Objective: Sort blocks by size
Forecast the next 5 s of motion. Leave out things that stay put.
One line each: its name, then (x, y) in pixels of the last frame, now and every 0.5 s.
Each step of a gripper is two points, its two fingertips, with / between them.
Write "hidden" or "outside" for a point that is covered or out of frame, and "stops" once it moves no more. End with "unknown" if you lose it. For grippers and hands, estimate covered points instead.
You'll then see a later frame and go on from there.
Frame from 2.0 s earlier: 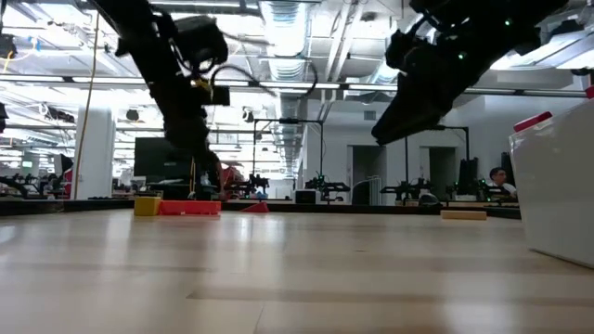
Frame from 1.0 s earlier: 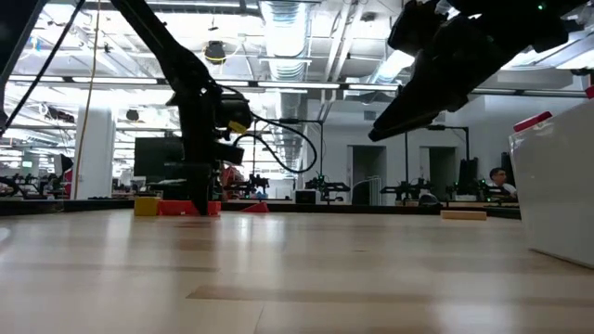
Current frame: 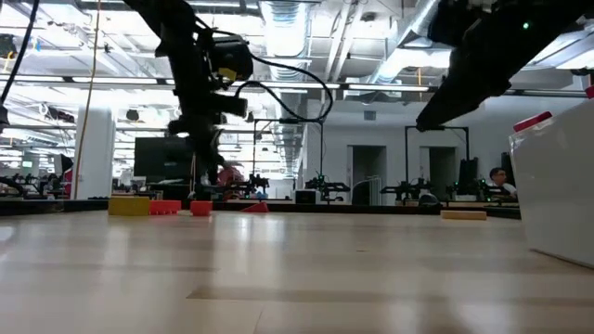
red rectangular block: (200, 208) (200, 208) (198, 208) (212, 194) (236, 172) (342, 72) (467, 17) (577, 22) hidden hidden hidden
crimson rounded block: (533, 122) (533, 122) (533, 122) (533, 122) (533, 122) (533, 122) (533, 122) (533, 122) (533, 122) (533, 122) (547, 121)
robot's left gripper: (213, 169)/(212, 170) (208, 188)/(178, 195) (208, 210)/(179, 212) (203, 213)/(188, 213) (245, 174)/(233, 180) (353, 82)/(348, 79) (476, 1)/outside outside outside outside (303, 43)/(297, 33)
robot's right gripper: (417, 121)/(417, 127) (412, 135)/(412, 138) (412, 131)/(412, 136) (413, 129)/(413, 134) (436, 140)/(439, 141) (447, 139)/(455, 136) (451, 141)/(463, 138) (452, 141)/(464, 138) (453, 141)/(465, 139) (482, 88)/(477, 101) (487, 0)/(457, 29)

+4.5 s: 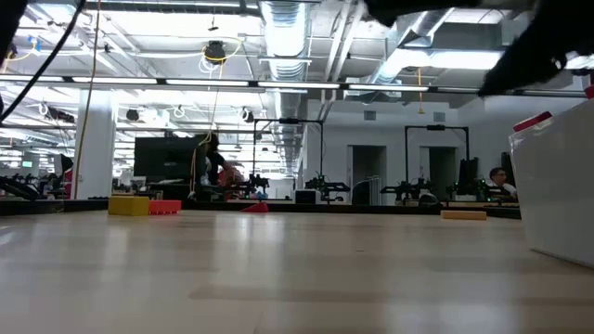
yellow block: (129, 206) (129, 206) (129, 206) (129, 206) (129, 206) (129, 206) (131, 205) (131, 205) (136, 199) (148, 186) (231, 113)
crimson rounded block: (533, 122) (547, 121) (561, 120) hidden hidden hidden hidden hidden hidden hidden hidden
robot's left gripper: outside (303, 43)/(297, 33) (204, 73)/(207, 66) (179, 102)/(183, 101) (156, 149)/(154, 156) (118, 175)/(100, 181) (125, 191)/(105, 200) (115, 208)/(93, 213) (122, 208)/(105, 214) (131, 194)/(122, 196) (227, 137)/(219, 135)
robot's right gripper: (482, 88)/(477, 101) (487, 0)/(457, 29) outside/(492, 79) outside (517, 29)/(482, 44) (521, 66)/(482, 76) (491, 64)/(459, 74) (491, 59)/(457, 71) (492, 60)/(458, 71) (461, 59)/(438, 64) (341, 36)/(340, 41)

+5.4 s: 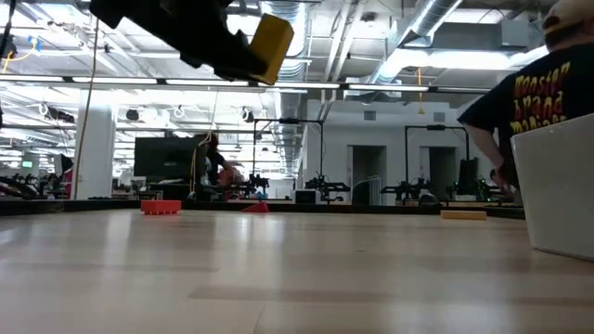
red studded block: (162, 207) (162, 207) (162, 207) (162, 207) (162, 207) (162, 207) (162, 207) (162, 207) (162, 207) (173, 205) (203, 194)
yellow block: (269, 49) (286, 17) (296, 3) (385, 2) (515, 3) hidden hidden hidden hidden hidden hidden
robot's left gripper: (273, 81)/(266, 75) (302, 46)/(295, 37) (311, 7)/outside (304, 45)/(300, 36) (276, 104)/(275, 102) (263, 129)/(266, 128) (234, 157)/(238, 162) (177, 183)/(186, 189) (152, 199)/(165, 204) (154, 209)/(163, 213) (185, 202)/(190, 204)
robot's right gripper: outside outside outside outside (550, 25)/(533, 44) outside (581, 63)/(563, 76) (492, 72)/(489, 76) (486, 65)/(481, 70) (486, 54)/(480, 62) (485, 54)/(480, 62)

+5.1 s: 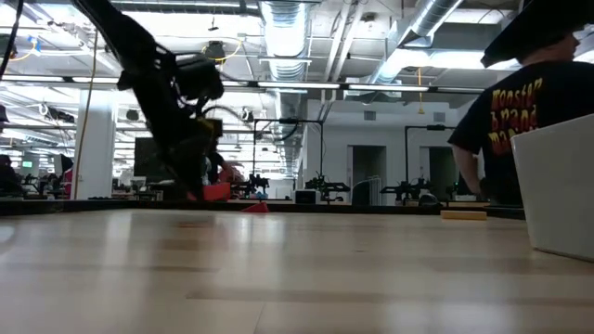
red studded block: (210, 192) (264, 131) (297, 95) hidden (591, 46) (588, 110) stops
robot's left gripper: (194, 198)/(199, 199) (253, 159)/(256, 157) (311, 71)/(311, 55) (480, 13)/outside outside (579, 62)/outside (481, 118)/(497, 112) (345, 109)/(348, 101) (300, 131)/(303, 125) (298, 133)/(301, 129) (295, 138)/(298, 136)
robot's right gripper: (485, 54)/(480, 62) (481, 44)/(477, 57) (477, 31)/(472, 49) (473, 65)/(475, 72) (491, 55)/(496, 65) (475, 69)/(485, 74) (468, 131)/(477, 124) (444, 145)/(453, 142) (463, 202)/(468, 198) (466, 204)/(469, 201) (464, 205)/(462, 202)

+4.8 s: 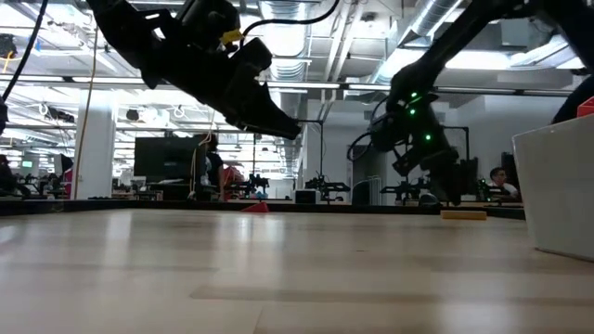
red studded block: (588, 110) (584, 110) (580, 110) (579, 110) (554, 113) (548, 114) (548, 114) (548, 114) (545, 114) (534, 114) (518, 114)
white box: (560, 187) (558, 187) (555, 187) (555, 187) (550, 185) (548, 185) (548, 185) (548, 185) (547, 185) (542, 184) (536, 183)
robot's left gripper: (296, 135)/(300, 132) (292, 143)/(294, 141) (282, 151)/(283, 150) (287, 133)/(288, 131) (285, 137)/(286, 136) (283, 139)/(284, 138) (287, 134)/(288, 133) (285, 137)/(286, 136) (283, 140)/(284, 140) (279, 144)/(281, 144) (279, 144)/(281, 144)
robot's right gripper: (459, 203)/(460, 200) (467, 201)/(463, 198) (455, 199)/(461, 196) (461, 208)/(473, 205) (442, 201)/(447, 202) (443, 175)/(446, 174) (458, 197)/(461, 194) (461, 213)/(460, 209) (461, 211)/(460, 208) (459, 210)/(458, 209) (458, 206)/(458, 205)

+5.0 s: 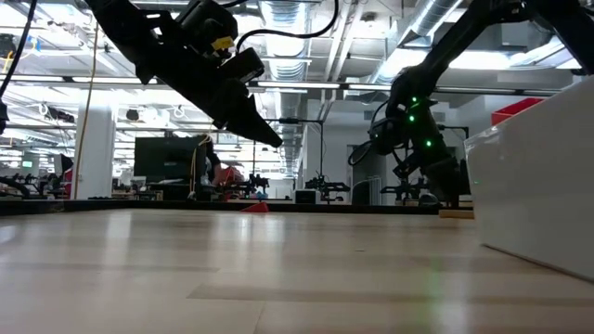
robot's left gripper: (279, 144)/(281, 144) (276, 149)/(277, 149) (272, 153)/(273, 153) (273, 153)/(274, 153) (273, 152)/(274, 152) (274, 152)/(275, 152) (273, 152)/(274, 153) (267, 157)/(271, 156) (250, 173)/(255, 176) (260, 203)/(260, 209) (253, 211)/(251, 213)
robot's right gripper: (458, 206)/(458, 205) (468, 195)/(469, 195) (467, 204)/(475, 203) (457, 207)/(464, 205) (461, 209)/(467, 207) (466, 206)/(471, 206) (465, 204)/(469, 204) (439, 173)/(445, 172) (397, 134)/(404, 139) (388, 112)/(391, 119) (389, 111)/(391, 118)

